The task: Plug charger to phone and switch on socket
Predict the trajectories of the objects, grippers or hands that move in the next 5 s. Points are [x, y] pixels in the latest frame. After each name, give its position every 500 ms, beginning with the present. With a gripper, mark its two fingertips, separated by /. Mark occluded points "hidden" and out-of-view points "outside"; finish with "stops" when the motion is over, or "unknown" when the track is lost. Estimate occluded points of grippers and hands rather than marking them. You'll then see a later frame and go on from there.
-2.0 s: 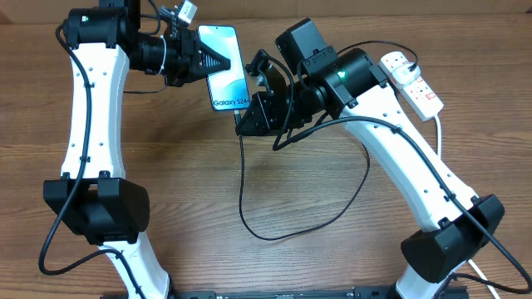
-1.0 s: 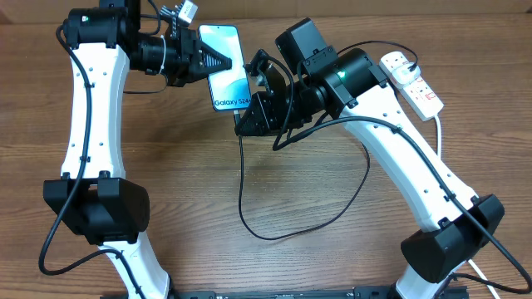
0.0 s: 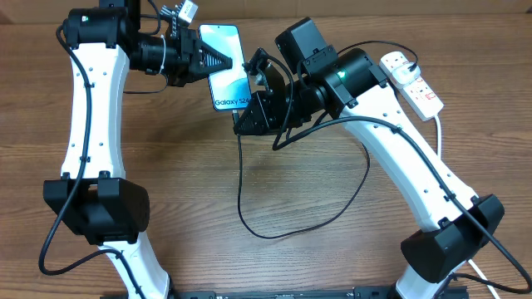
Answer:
Galaxy smartphone with blue screen: [225, 67] [222, 68] [219, 70] [218, 77] [222, 80] [229, 87] [255, 104] [266, 112] [266, 116] stops
black charger cable: [325, 130] [325, 130] [324, 130] [323, 132] [323, 133] [323, 135] [327, 139] stops
robot's left gripper: [229, 64]/[229, 64] [227, 67]/[227, 67] [224, 67]/[224, 67] [226, 77]/[226, 77] [224, 71]/[224, 71] [236, 89]/[236, 89] [270, 108]/[270, 108] [270, 107]/[270, 107] [267, 114]/[269, 113] [256, 118]/[267, 115] [229, 118]/[246, 112]
robot's right gripper: [239, 131]/[239, 131] [238, 131]/[238, 131] [234, 129]/[234, 129] [229, 116]/[229, 116] [235, 116]/[248, 115] [310, 95]/[335, 105] [338, 94]/[379, 105] [345, 88]/[387, 100] [345, 87]/[387, 100] [345, 87]/[387, 100] [351, 78]/[394, 90]

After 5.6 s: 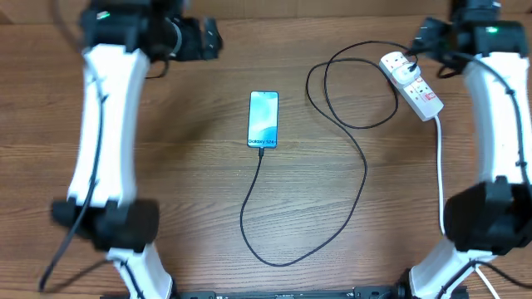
robot's left gripper: [168, 46]/[213, 40] [156, 46]/[203, 40] stops
robot's right gripper: [429, 43]/[470, 63] [429, 61]/[463, 80] [433, 74]/[465, 94] [424, 77]/[453, 96] [421, 78]/[451, 98] [421, 78]/[449, 99] [419, 81]/[447, 102] [415, 88]/[443, 110] [446, 77]/[481, 109] [407, 127]/[453, 150] [400, 166]/[447, 188]

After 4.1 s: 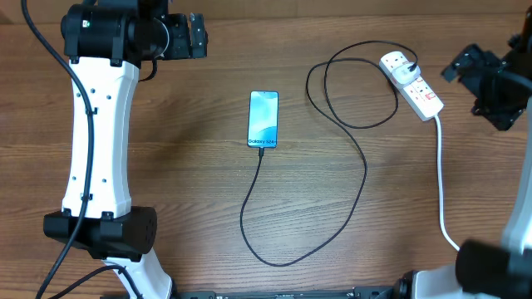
robot's right gripper: [441, 76]/[479, 109] [404, 149]/[451, 172] [400, 167]/[448, 190] [402, 165]/[449, 187] [409, 172]/[456, 194] [409, 173]/[457, 193] [414, 184]/[463, 201] [424, 190]/[474, 206] [414, 182]/[463, 180] [381, 167]/[423, 155] [375, 170]/[419, 156]

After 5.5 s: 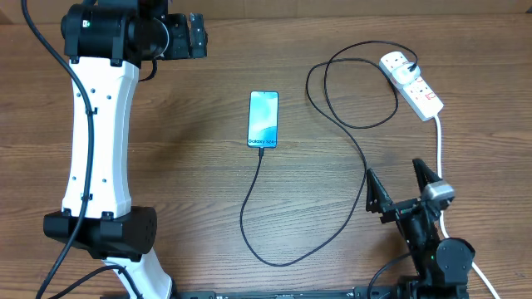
robot's left gripper: [155, 46]/[202, 40] [155, 46]/[202, 40] [155, 46]/[202, 40] [155, 46]/[202, 40] [155, 46]/[202, 40] [155, 46]/[202, 40] [148, 54]/[196, 48] [136, 102]/[187, 97] [125, 136]/[179, 134] [121, 171]/[172, 167] [125, 190]/[172, 184]
robot's right gripper: [371, 170]/[413, 160] [372, 172]/[415, 163] [383, 167]/[427, 165] stops

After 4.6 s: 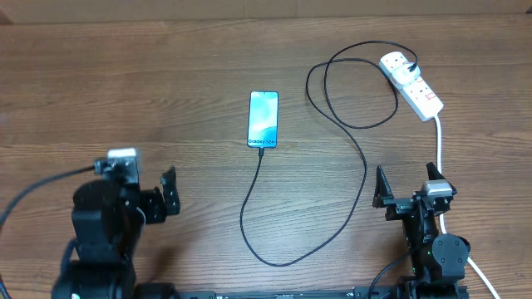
robot's left gripper: [119, 179]/[169, 173] [126, 190]/[173, 184] [130, 183]/[175, 177] [130, 179]/[175, 174] stops

